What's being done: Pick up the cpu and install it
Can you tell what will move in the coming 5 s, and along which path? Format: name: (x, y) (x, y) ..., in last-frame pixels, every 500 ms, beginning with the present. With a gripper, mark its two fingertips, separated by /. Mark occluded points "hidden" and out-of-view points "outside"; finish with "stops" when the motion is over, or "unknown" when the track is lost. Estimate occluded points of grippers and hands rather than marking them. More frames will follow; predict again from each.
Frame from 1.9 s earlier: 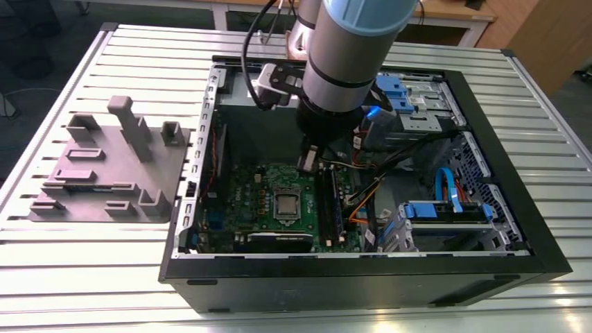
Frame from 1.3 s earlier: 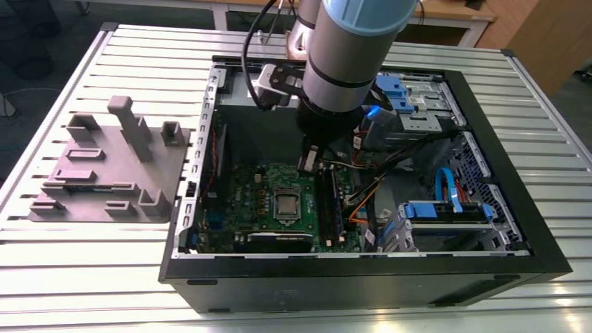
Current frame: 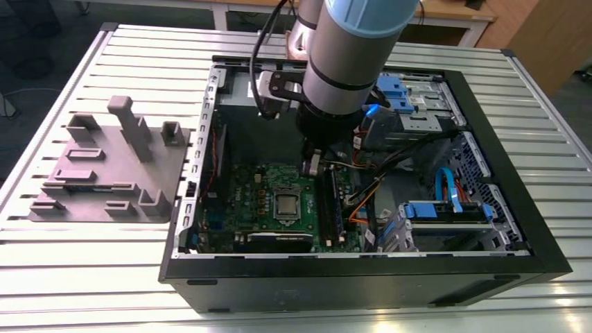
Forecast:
gripper: (308, 171)/(308, 171) (308, 174)/(308, 174) (308, 177)/(308, 177) (308, 178)/(308, 178) (308, 178)/(308, 178) (308, 178)/(308, 178) (308, 179)/(308, 179) (308, 181)/(308, 182) (308, 184)/(308, 184) (309, 186)/(309, 186) (309, 188)/(309, 188)

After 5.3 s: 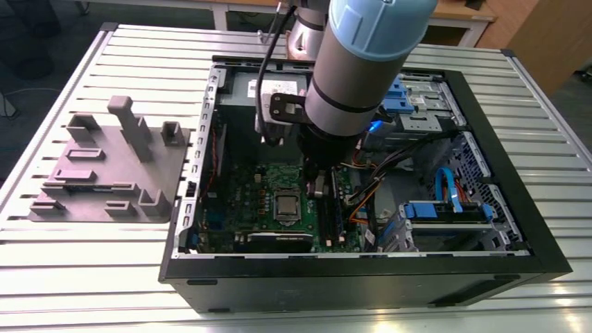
gripper: (309, 190)/(309, 190) (308, 192)/(308, 193) (308, 195)/(308, 195) (308, 199)/(308, 199) (308, 201)/(308, 201) (308, 204)/(308, 204) (308, 207)/(308, 207) (308, 209)/(308, 209) (308, 211)/(308, 211) stops

